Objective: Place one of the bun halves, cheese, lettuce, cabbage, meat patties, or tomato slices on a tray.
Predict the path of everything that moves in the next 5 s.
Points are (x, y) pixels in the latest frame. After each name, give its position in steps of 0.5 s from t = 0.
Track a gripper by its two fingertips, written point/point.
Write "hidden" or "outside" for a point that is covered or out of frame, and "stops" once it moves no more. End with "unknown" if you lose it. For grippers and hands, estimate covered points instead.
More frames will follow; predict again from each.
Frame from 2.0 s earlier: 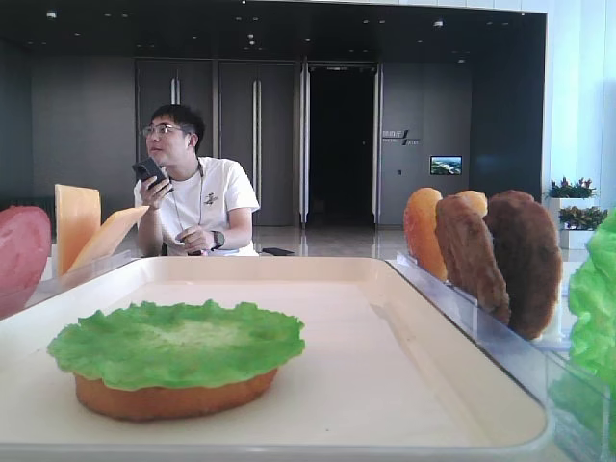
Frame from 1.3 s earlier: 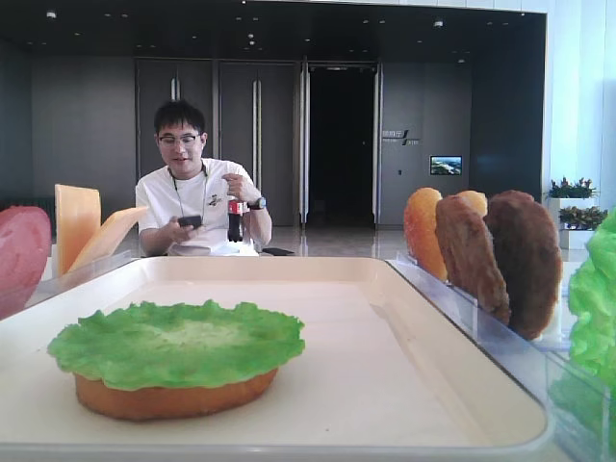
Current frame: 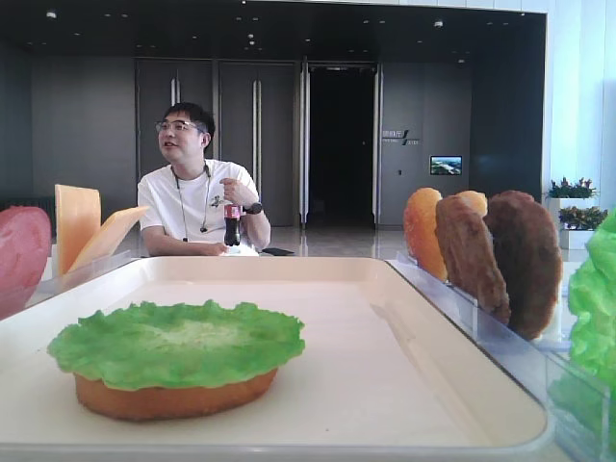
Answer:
black robot gripper: outside outside outside outside outside outside outside outside (13, 146)/(0, 146) (26, 145)/(0, 145) (38, 144)/(0, 145)

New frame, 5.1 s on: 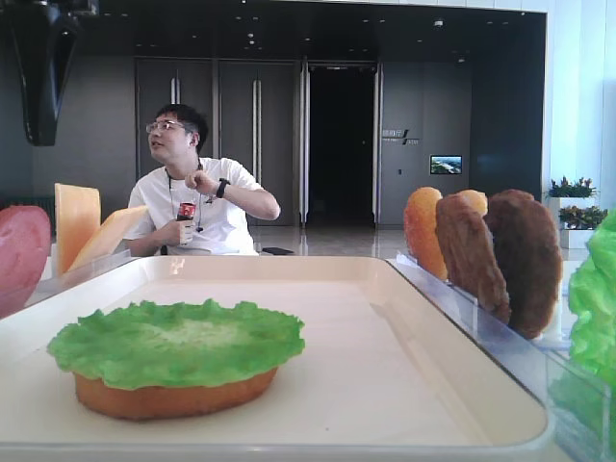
black robot gripper: (41, 143)/(0, 144) (63, 178)/(0, 178) (85, 212)/(0, 213) (92, 227)/(0, 227) (93, 237)/(0, 237) (87, 240)/(0, 239) (70, 240)/(0, 239) (54, 240)/(0, 238) (44, 239)/(0, 237) (32, 241)/(0, 238) (18, 239)/(0, 237)

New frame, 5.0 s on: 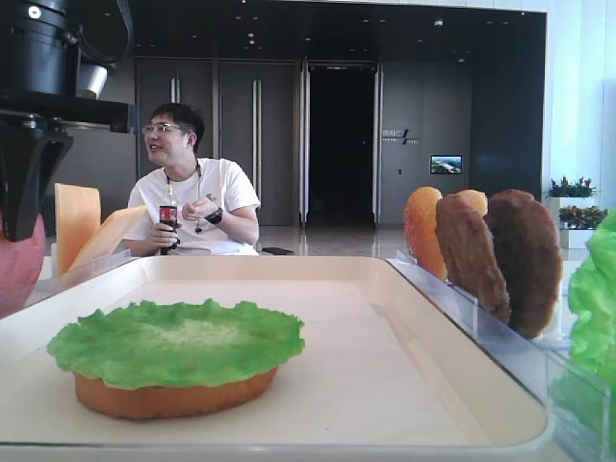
red tomato slice: (13, 262) (13, 229) hidden hidden hidden (58, 77) (84, 145) (132, 162) (144, 157) (149, 158) (148, 166)
black robot gripper: (18, 239)/(0, 237) (15, 194)/(0, 193) outside outside outside (33, 15)/(8, 40) (65, 94)/(37, 117) (114, 119)/(86, 148) (125, 116)/(101, 146) (129, 118)/(106, 148) (127, 125)/(105, 155)

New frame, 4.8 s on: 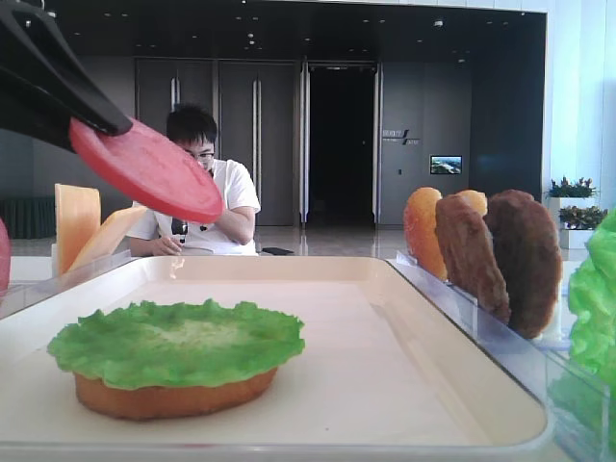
red tomato slice: (146, 168) (152, 161) (193, 198) (200, 227) (201, 254) (202, 274) (208, 291) (207, 291) (198, 303) (189, 314) (187, 328)
black robot gripper: (126, 128)/(104, 158) (131, 121)/(107, 152) (171, 154)/(148, 187) (179, 183)/(157, 215) (181, 211)/(160, 242) (182, 232)/(162, 263) (185, 249)/(164, 281) (185, 247)/(160, 283) (194, 239)/(138, 308) (202, 229)/(116, 328) (168, 166)/(94, 251)

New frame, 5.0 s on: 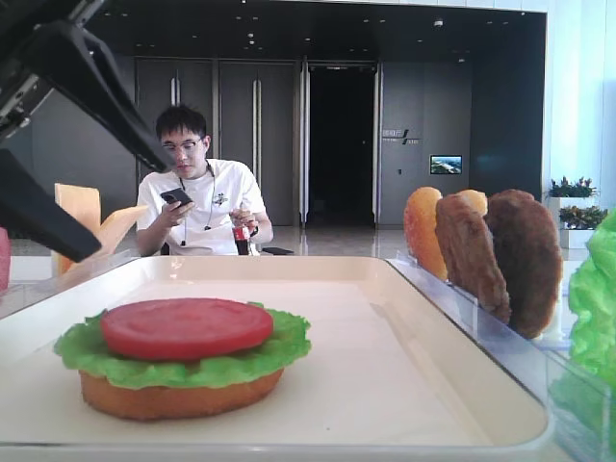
black robot gripper: (168, 166)/(94, 251) (142, 65)/(68, 137) (144, 0)/(78, 42) (93, 0)/(42, 31) outside outside outside outside outside outside outside

